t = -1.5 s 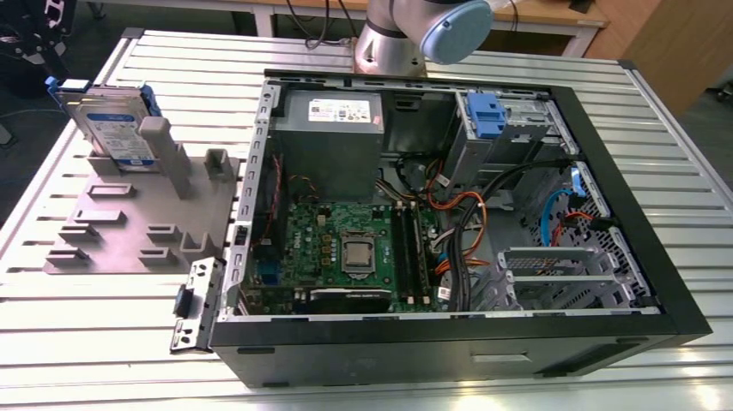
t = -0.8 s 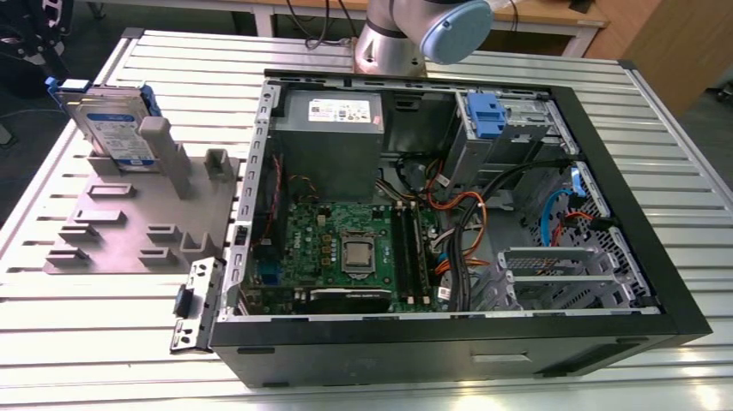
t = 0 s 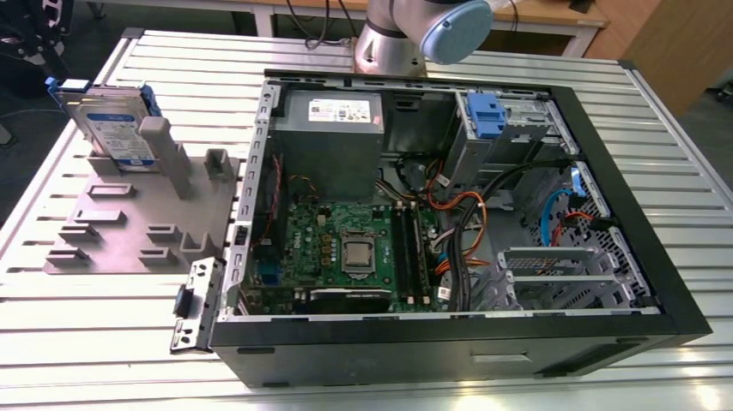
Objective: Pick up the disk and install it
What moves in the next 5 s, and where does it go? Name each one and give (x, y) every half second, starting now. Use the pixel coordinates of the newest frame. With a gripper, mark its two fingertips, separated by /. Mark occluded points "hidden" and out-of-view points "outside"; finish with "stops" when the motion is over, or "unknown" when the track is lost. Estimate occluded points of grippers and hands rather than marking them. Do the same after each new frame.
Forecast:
gripper: (60, 75)/(59, 75) (61, 74)/(58, 76) (66, 73)/(56, 79) (71, 72)/(54, 83) (72, 74)/(54, 87) (75, 76)/(58, 89) stops

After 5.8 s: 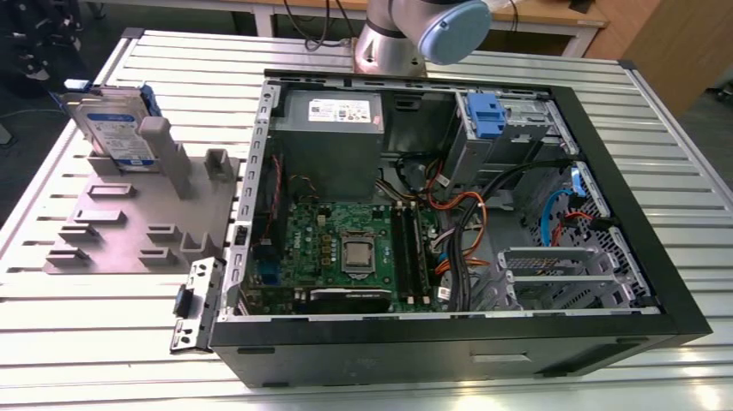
gripper: (77, 73)/(62, 89) (79, 71)/(61, 92) (80, 76)/(64, 97) (81, 81)/(66, 102) (83, 85)/(68, 106) (83, 85)/(68, 106) (83, 85)/(68, 106) (85, 88)/(70, 109) (87, 92)/(73, 113) stops

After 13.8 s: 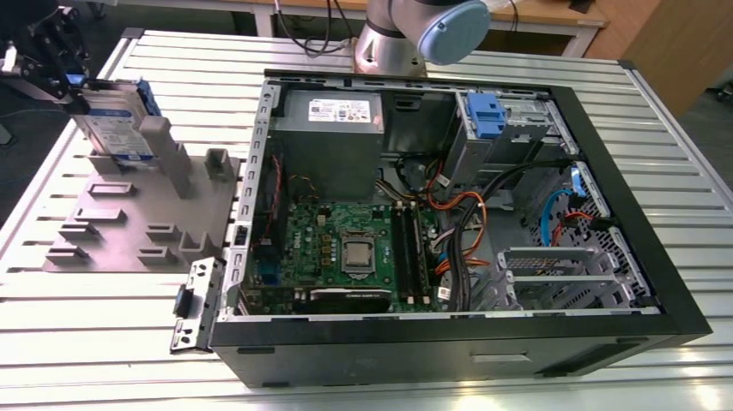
gripper: (88, 97)/(79, 111) (87, 96)/(78, 109) (86, 94)/(77, 108) (86, 94)/(77, 108) (86, 94)/(77, 107) (84, 91)/(75, 105) (82, 88)/(73, 102) (81, 86)/(72, 100) stops

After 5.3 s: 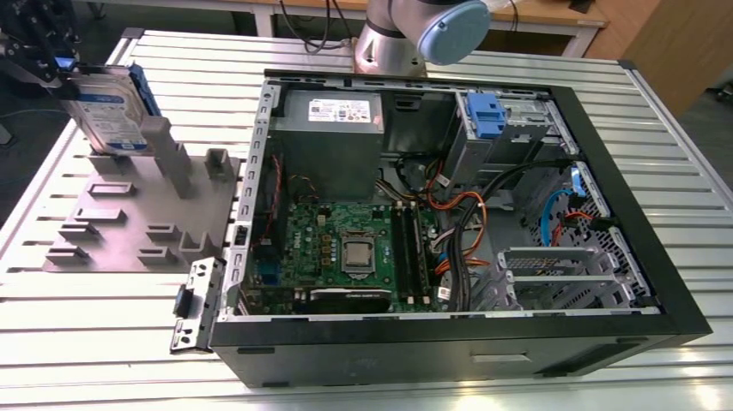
hard disk in blue caddy: (108, 107) (107, 106) (107, 104) (107, 103) (106, 101) (105, 100) (105, 99) (104, 97) stops
gripper: (79, 83)/(70, 97) (79, 83)/(69, 96) (78, 81)/(68, 94) (76, 77)/(66, 91) (74, 75)/(65, 89) (74, 74)/(64, 88) (73, 74)/(63, 87) (72, 71)/(62, 85) stops

